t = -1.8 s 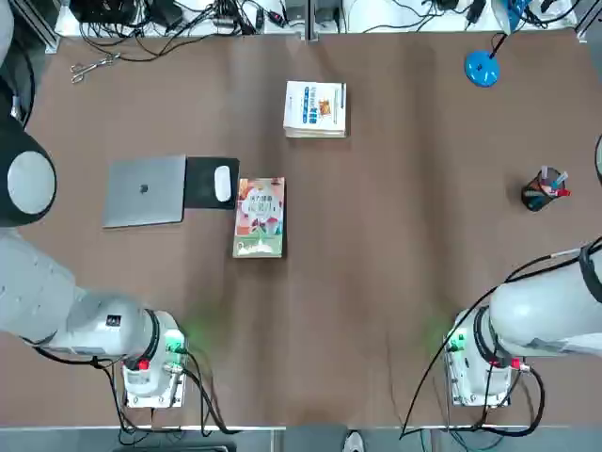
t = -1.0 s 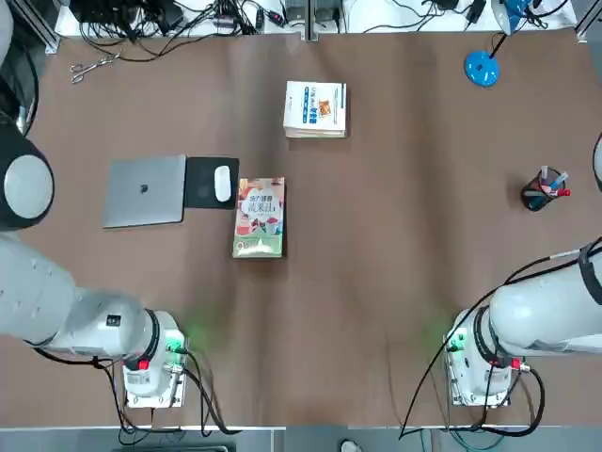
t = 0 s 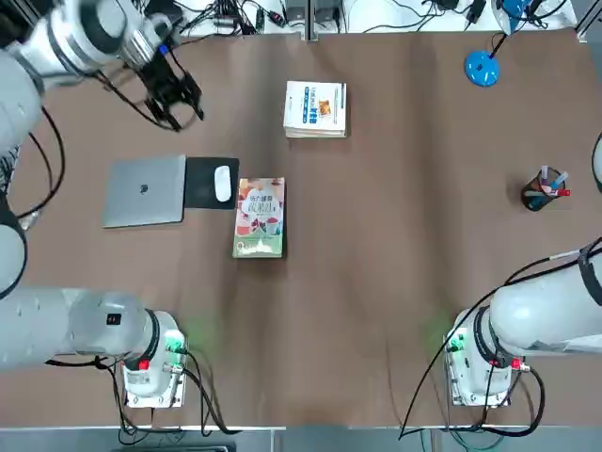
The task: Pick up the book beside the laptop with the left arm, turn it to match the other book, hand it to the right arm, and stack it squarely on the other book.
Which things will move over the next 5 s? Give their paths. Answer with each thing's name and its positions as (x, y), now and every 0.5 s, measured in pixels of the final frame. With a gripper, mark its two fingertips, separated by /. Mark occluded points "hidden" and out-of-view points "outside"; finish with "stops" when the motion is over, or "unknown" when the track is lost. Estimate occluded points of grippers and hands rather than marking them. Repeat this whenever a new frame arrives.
colorful book with green band: (259, 218) (259, 218) (259, 218) (259, 218) (259, 218) (259, 218) (260, 216) (263, 211) (264, 197) (263, 166) (265, 132)
left gripper: (179, 131)/(202, 119) (193, 171)/(212, 157) (208, 211)/(222, 196) (220, 235)/(231, 220) (229, 237)/(238, 223) (237, 239)/(245, 226) (242, 236)/(248, 228) (245, 229)/(248, 225) (245, 212)/(248, 209) (245, 180)/(247, 177) (246, 145)/(248, 142)

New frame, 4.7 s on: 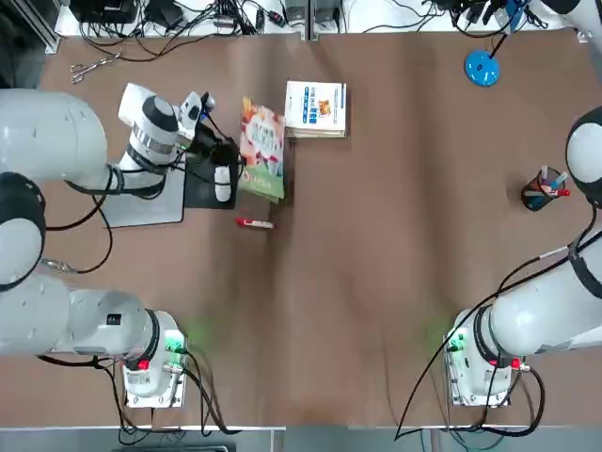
colorful book with green band: (262, 150) (266, 121) (270, 92) (278, 69) (300, 72) (307, 77) (301, 87) (296, 95) (305, 87) stops
left gripper: (245, 165)/(246, 162) (247, 131)/(249, 129) (250, 98)/(252, 95) (256, 73)/(258, 70) (273, 78)/(276, 75) (281, 84)/(284, 81) (276, 91)/(279, 88) (272, 96)/(275, 93) (278, 88)/(281, 85) stops

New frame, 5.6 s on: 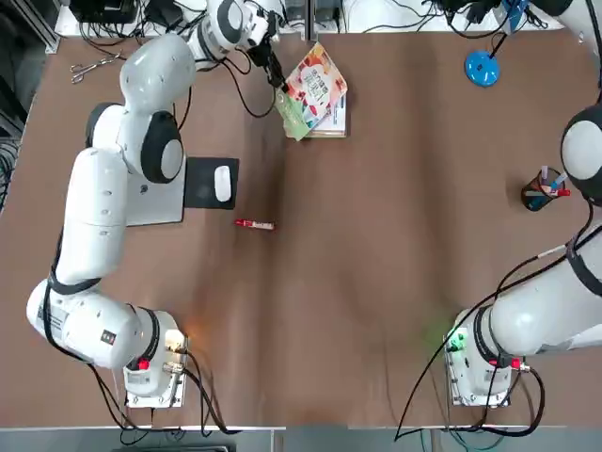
colorful book with green band: (311, 91) (311, 98) (308, 106) stops
left gripper: (285, 92)/(288, 89) (286, 93)/(289, 90) (281, 95)/(289, 91) (275, 71)/(279, 67) (240, 40)/(254, 33) outside outside outside outside outside outside
right gripper: (449, 24)/(479, 23) (449, 24)/(479, 23) (449, 24)/(479, 23) (425, 23)/(451, 28) (363, 43)/(373, 53) (346, 58)/(355, 66) (329, 73)/(338, 78) (315, 85)/(325, 89) (317, 88)/(325, 90) (320, 89)/(325, 90) (325, 90)/(329, 92)

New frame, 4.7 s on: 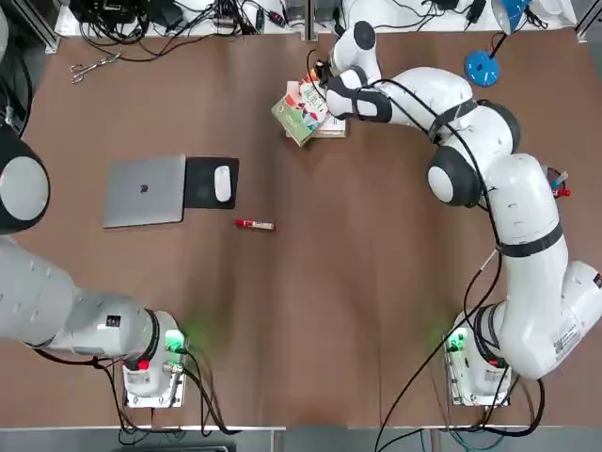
right gripper: (322, 89)/(325, 90) (328, 91)/(332, 93) (334, 95)/(337, 96) (338, 98)/(341, 100) (338, 97)/(343, 99) (323, 91)/(328, 93) (305, 88)/(310, 90) (294, 98)/(298, 100) (293, 106)/(297, 108) (295, 104)/(300, 106) (297, 102)/(302, 104)

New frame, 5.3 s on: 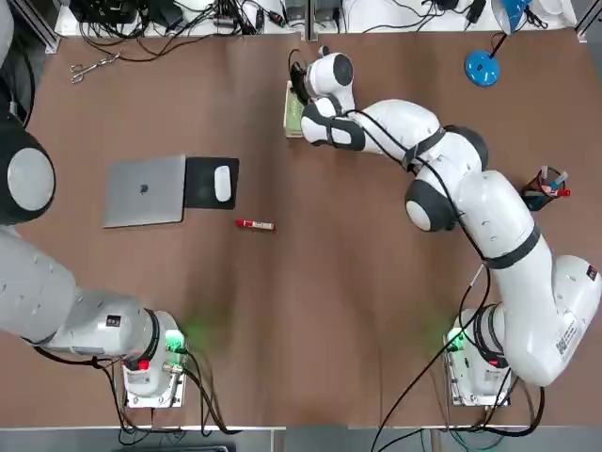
right gripper: (298, 101)/(303, 103) (299, 103)/(304, 105) (300, 103)/(305, 105) (300, 99)/(305, 101) (303, 87)/(309, 89) (325, 88)/(332, 90) (338, 91)/(346, 93) (339, 98)/(346, 99) (336, 98)/(344, 100) (334, 99)/(342, 102) (333, 100)/(340, 103)

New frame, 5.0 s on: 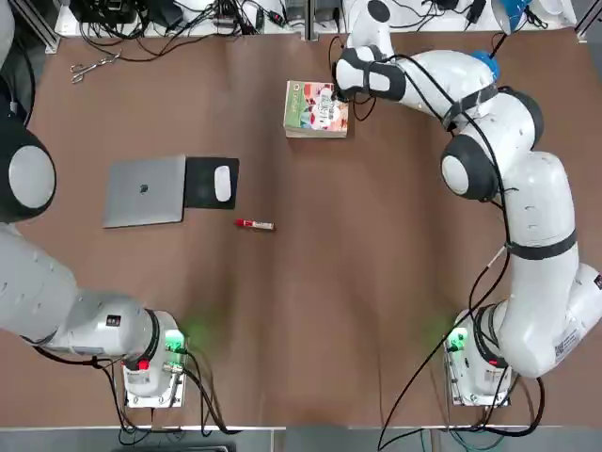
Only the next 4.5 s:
right gripper: (333, 100)/(340, 103) (328, 100)/(333, 103) (325, 101)/(330, 104) (325, 101)/(330, 104) (325, 100)/(330, 103) (325, 99)/(330, 102) (326, 97)/(331, 100) (327, 95)/(332, 98) (330, 80)/(339, 83) (344, 47)/(358, 47)

